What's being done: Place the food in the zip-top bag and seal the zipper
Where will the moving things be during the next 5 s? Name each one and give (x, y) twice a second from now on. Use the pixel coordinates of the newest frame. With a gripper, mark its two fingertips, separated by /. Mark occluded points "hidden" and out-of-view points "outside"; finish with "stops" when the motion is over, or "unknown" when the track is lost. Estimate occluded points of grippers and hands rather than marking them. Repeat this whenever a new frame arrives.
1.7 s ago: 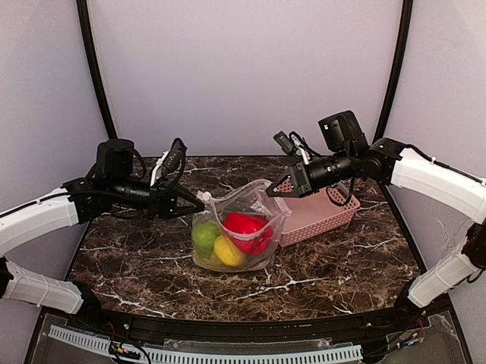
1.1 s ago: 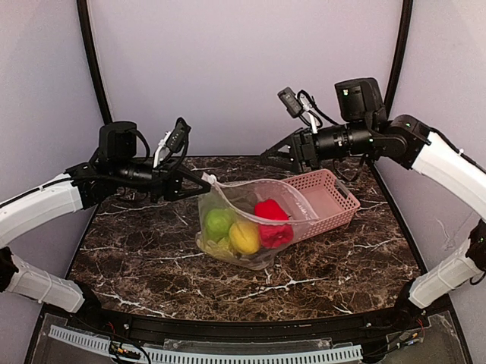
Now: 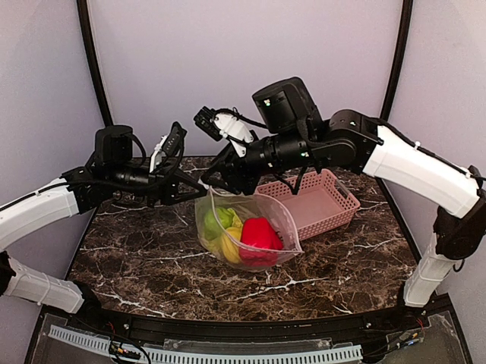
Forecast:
clear zip-top bag of food: (246, 228) (245, 228) (244, 228) (242, 225) (237, 221) (230, 216) (225, 214) (220, 213) (216, 212) stops
robot's left gripper: (206, 191)/(206, 192) (206, 189)/(206, 190) (206, 189)/(206, 189) (202, 185)/(201, 186) (197, 179)/(197, 179) (190, 171)/(190, 171) (186, 167)/(186, 168) (181, 164)/(181, 164) (177, 163)/(177, 163) (172, 162)/(173, 162) (172, 162)/(172, 162)
robot's right gripper: (203, 180)/(211, 168) (204, 184)/(212, 173) (204, 183)/(208, 178) (206, 181)/(208, 179) (211, 181)/(212, 179) (215, 182)/(217, 180) (217, 182)/(219, 180) (223, 186)/(225, 184) stops

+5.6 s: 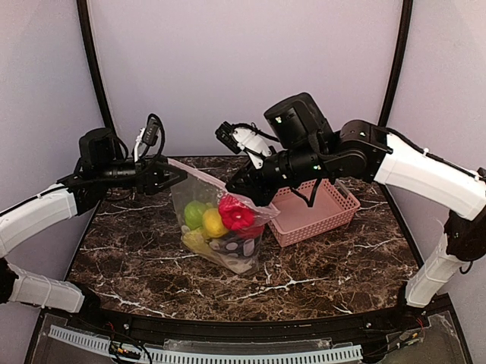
clear zip-top bag of food: (219, 219) (217, 218) (214, 218) (208, 215) (202, 212) (198, 210) (194, 207) (197, 208) stops
robot's left gripper: (188, 169)/(186, 175) (191, 177)/(191, 178) (192, 178)/(192, 178) (184, 172)/(184, 172) (174, 168)/(174, 169) (168, 163)/(168, 163) (169, 163)/(169, 163) (180, 170)/(180, 170) stops
robot's right gripper: (228, 187)/(230, 185) (226, 188)/(228, 186) (217, 186)/(219, 185) (217, 184)/(219, 182) (231, 189)/(232, 188) (245, 198)/(246, 196) (247, 201)/(249, 200) (241, 210)/(255, 196) (263, 221)/(273, 211) (253, 223)/(260, 216) (253, 218)/(255, 215)

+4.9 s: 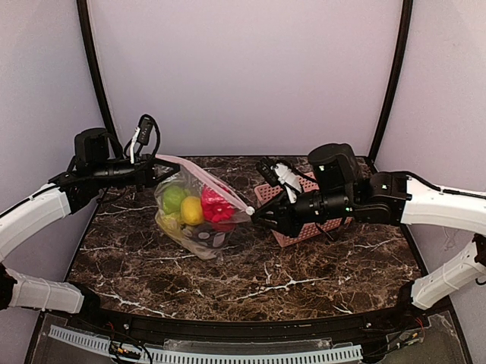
clear zip-top bag of food: (198, 208) (194, 207) (188, 227) (216, 258) (233, 246) (233, 245) (233, 243) (234, 237) (236, 226) (238, 215) (242, 218)
robot's left gripper: (178, 167)/(178, 168) (168, 149)/(178, 161) (217, 142)/(225, 171) (240, 181)/(245, 204) (243, 164)/(253, 191) (247, 160)/(257, 182) (253, 174)/(255, 180) (252, 174)/(253, 177) (240, 178)/(241, 180) (218, 177)/(220, 180) (207, 184)/(208, 187)
robot's right gripper: (253, 218)/(256, 215) (251, 214)/(251, 213) (245, 205)/(245, 205) (244, 204)/(244, 204) (258, 188)/(258, 188) (257, 188)/(257, 188) (257, 186)/(257, 186) (263, 178)/(263, 178) (274, 170)/(274, 169) (289, 160)/(289, 160) (298, 157)/(299, 157)

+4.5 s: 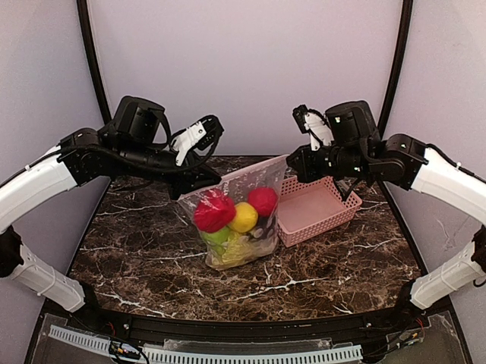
clear zip-top bag of food: (238, 215) (243, 219) (248, 223) (248, 224) (248, 224) (250, 225) (252, 225) (251, 224) (251, 223) (252, 220) (252, 217)
robot's left gripper: (217, 177)/(218, 180) (207, 185)/(208, 188) (209, 192)/(210, 195) (209, 193)/(210, 196) (210, 195)/(210, 197) (207, 182)/(212, 205) (204, 198)/(205, 199) (205, 198)/(205, 199) (205, 198)/(205, 199) (205, 192)/(205, 193) (205, 182)/(205, 182)
robot's right gripper: (290, 159)/(290, 159) (298, 158)/(298, 158) (275, 165)/(292, 145) (226, 204)/(234, 179) (215, 205)/(219, 187) (219, 201)/(219, 201) (220, 199)/(221, 199) (213, 200)/(216, 188) (208, 196)/(209, 195) (211, 190)/(211, 189) (222, 182)/(222, 181)

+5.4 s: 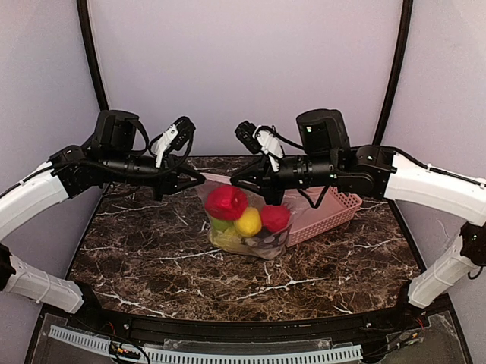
clear zip-top bag of food: (251, 215) (251, 217) (253, 217) (254, 217) (259, 222) (257, 224) stops
robot's left gripper: (201, 177)/(201, 177) (202, 174)/(202, 175) (202, 176)/(202, 176) (201, 174)/(201, 175) (201, 175)/(204, 189) (226, 186)/(228, 206) (238, 190)/(238, 195) (238, 193)/(238, 193) (236, 189)/(237, 194) (238, 195)/(238, 196) (238, 195)/(238, 196)
robot's right gripper: (234, 180)/(235, 178) (240, 179)/(240, 178) (240, 181)/(241, 180) (242, 180)/(242, 179) (248, 186)/(249, 185) (246, 190)/(246, 189) (244, 190)/(245, 189) (240, 189)/(240, 188) (237, 185)/(237, 184) (239, 186)/(244, 177) (254, 193)/(257, 186)

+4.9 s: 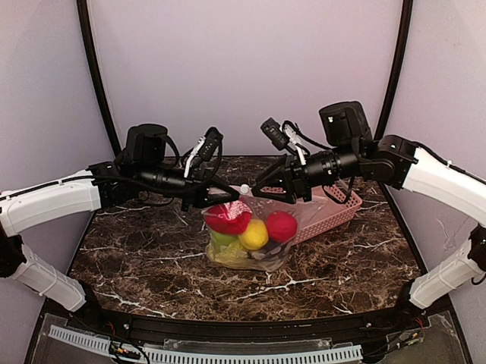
robot's left gripper: (238, 195)/(238, 196) (241, 188)/(240, 197) (247, 191)/(247, 194) (246, 191)/(246, 193) (243, 187)/(243, 189) (240, 185)/(240, 187) (238, 184)/(238, 186) (236, 185)/(236, 187) (224, 180)/(223, 191) (235, 197)/(235, 206) (236, 198)/(236, 198)
robot's right gripper: (253, 192)/(257, 183) (255, 192)/(255, 192) (256, 193)/(256, 193) (257, 193)/(257, 193) (256, 190)/(256, 190) (255, 188)/(255, 188) (254, 187)/(254, 187) (253, 188)/(253, 188) (261, 195)/(261, 195) (261, 195)/(261, 195) (259, 197)/(261, 190)

